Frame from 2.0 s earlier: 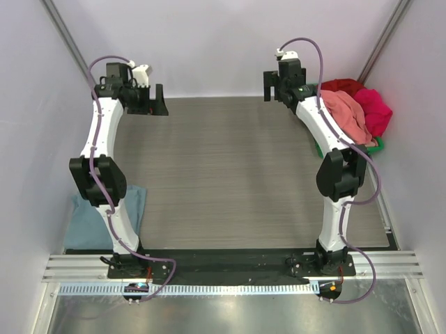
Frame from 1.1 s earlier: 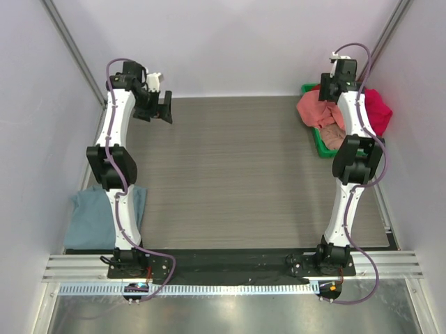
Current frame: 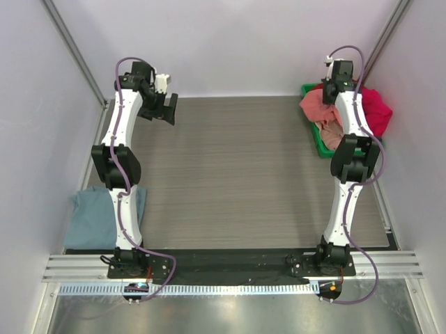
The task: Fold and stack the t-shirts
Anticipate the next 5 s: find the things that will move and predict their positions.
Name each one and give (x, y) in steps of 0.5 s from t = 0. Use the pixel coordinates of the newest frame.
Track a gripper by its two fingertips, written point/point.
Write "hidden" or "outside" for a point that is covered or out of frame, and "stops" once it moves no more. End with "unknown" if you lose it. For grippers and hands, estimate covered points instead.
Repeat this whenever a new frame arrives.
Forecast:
coral t-shirt: (333, 114) (294, 110) (273, 103) (329, 83) (346, 68) (352, 82) (338, 105) (327, 112) (327, 112) (331, 105) (324, 95)
pale pink printed t-shirt: (340, 132) (304, 122) (286, 111) (339, 93) (349, 77) (352, 96) (338, 122) (336, 129) (336, 129) (332, 128) (328, 129)
robot's left gripper: (153, 120)/(174, 123) (149, 122)/(171, 125) (144, 122)/(167, 126) (145, 124)/(168, 129) (146, 126)/(168, 130) (153, 127)/(175, 133) (155, 130)/(177, 136) (159, 134)/(180, 141) (161, 135)/(182, 143) (163, 137)/(183, 145) (158, 132)/(180, 141)
robot's right gripper: (329, 101)/(329, 101) (298, 64)/(298, 64) (330, 52)/(330, 52) (381, 27)/(381, 27) (407, 8)/(407, 8) (406, 25)/(406, 25) (383, 44)/(399, 42) (330, 97)/(344, 94) (326, 112)/(331, 111) (335, 99)/(335, 99) (362, 21)/(362, 21)

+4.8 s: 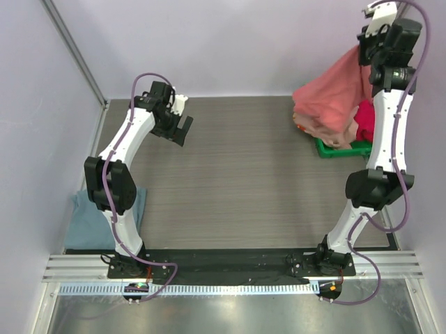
coral t-shirt: (336, 94) (300, 96) (238, 115) (238, 140) stops
pale pink printed t-shirt: (328, 127) (330, 132) (319, 127) (319, 127) (319, 127) (322, 124) (338, 118) (347, 115) stops
robot's left gripper: (162, 136)/(183, 144) (149, 126)/(171, 134) (135, 125)/(159, 132) (133, 126)/(157, 133) (134, 127)/(158, 133) (135, 127)/(159, 134) (140, 128)/(163, 134) (140, 128)/(163, 134) (137, 131)/(160, 138) stops
robot's right gripper: (360, 46)/(360, 46) (311, 16)/(311, 16) (271, 63)/(271, 63) (270, 107)/(277, 99) (305, 127)/(315, 118) (318, 120)/(318, 120) (388, 82)/(392, 80) (276, 121)/(283, 111) (276, 170)/(278, 163) (274, 173)/(276, 165) (276, 167)/(279, 160)

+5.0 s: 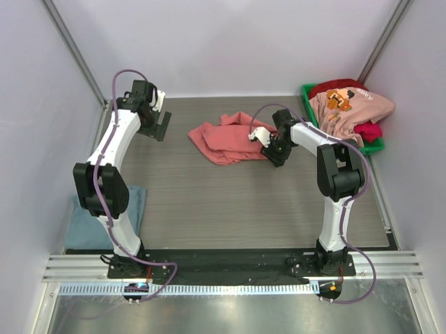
coral t-shirt: (236, 140) (236, 139) (236, 139) (236, 139) (233, 135) (228, 134) (223, 145) (230, 146) stops
robot's left gripper: (135, 132)/(159, 139) (137, 132)/(161, 140) (140, 132)/(163, 140) (140, 131)/(162, 140) (139, 126)/(162, 135) (132, 123)/(157, 132) (146, 151)/(164, 160) (174, 170)/(189, 177) (177, 167)/(188, 171) (181, 174)/(188, 174) (183, 177)/(189, 176)
robot's right gripper: (276, 166)/(279, 160) (282, 158)/(285, 152) (278, 152)/(282, 145) (279, 154)/(279, 154) (260, 99)/(260, 99) (236, 56)/(236, 55) (272, 114)/(272, 114) (272, 120)/(273, 120) stops

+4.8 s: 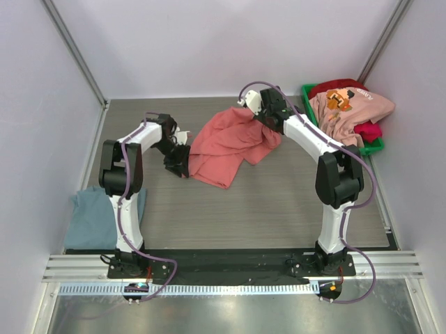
coral t-shirt: (230, 146) (231, 146) (221, 145) (228, 139) (224, 155) (225, 165) stops
robot's left gripper: (183, 176)/(189, 176) (187, 177)/(187, 177) (162, 145)/(162, 145) (155, 124)/(155, 124) (145, 115)/(145, 115) (165, 137)/(165, 137) (170, 141)/(170, 141) (168, 150)/(168, 150) stops
robot's right gripper: (272, 120)/(272, 120) (272, 121)/(272, 120) (276, 114)/(276, 114) (282, 103)/(282, 103) (284, 113)/(284, 112) (267, 134)/(271, 130) (243, 182)/(244, 176) (233, 201)/(233, 195) (228, 203)/(228, 197) (225, 198)/(225, 193) (229, 193)/(229, 193)

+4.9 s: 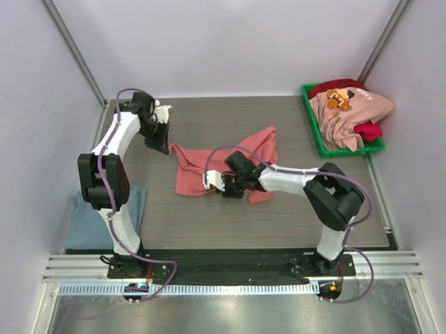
coral t-shirt: (227, 166) (220, 157) (229, 132) (254, 124) (244, 149) (226, 176) (228, 175) (229, 168) (229, 168) (229, 169) (229, 174)
robot's left gripper: (168, 153)/(168, 153) (162, 112)/(162, 112) (133, 78)/(133, 78) (110, 79)/(110, 79) (75, 54)/(75, 54) (147, 106)/(147, 106) (167, 118)/(167, 118) (162, 105)/(162, 105) (166, 109)/(166, 109) (164, 112)/(164, 112) (161, 118)/(161, 118)
robot's right gripper: (226, 195)/(226, 195) (256, 112)/(256, 112) (310, 56)/(310, 56) (394, 25)/(394, 25) outside (292, 81)/(292, 81) (286, 87)/(286, 87) (285, 85)/(285, 85) (297, 81)/(297, 81) (297, 110)/(297, 110) (300, 112)/(300, 112)

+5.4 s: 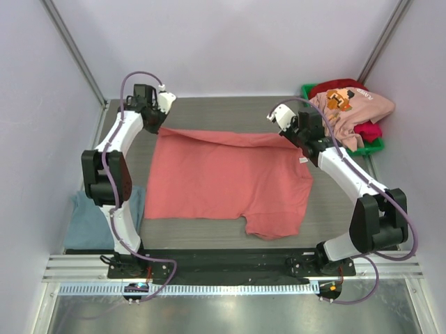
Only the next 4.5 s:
robot's left gripper: (157, 130)/(157, 130) (150, 147)/(152, 148) (154, 130)/(159, 132) (160, 147)/(166, 149) (159, 150)/(165, 152) (158, 151)/(164, 153) (157, 152)/(163, 154) (156, 152)/(162, 154) (156, 152)/(162, 154) (157, 149)/(162, 151)
robot's right gripper: (295, 132)/(295, 132) (290, 156)/(291, 154) (275, 151)/(277, 148) (267, 146)/(270, 143) (264, 152)/(266, 150) (263, 153)/(264, 153) (262, 151)/(264, 149) (262, 150)/(264, 147) (264, 149)/(264, 149) (243, 169)/(243, 167)

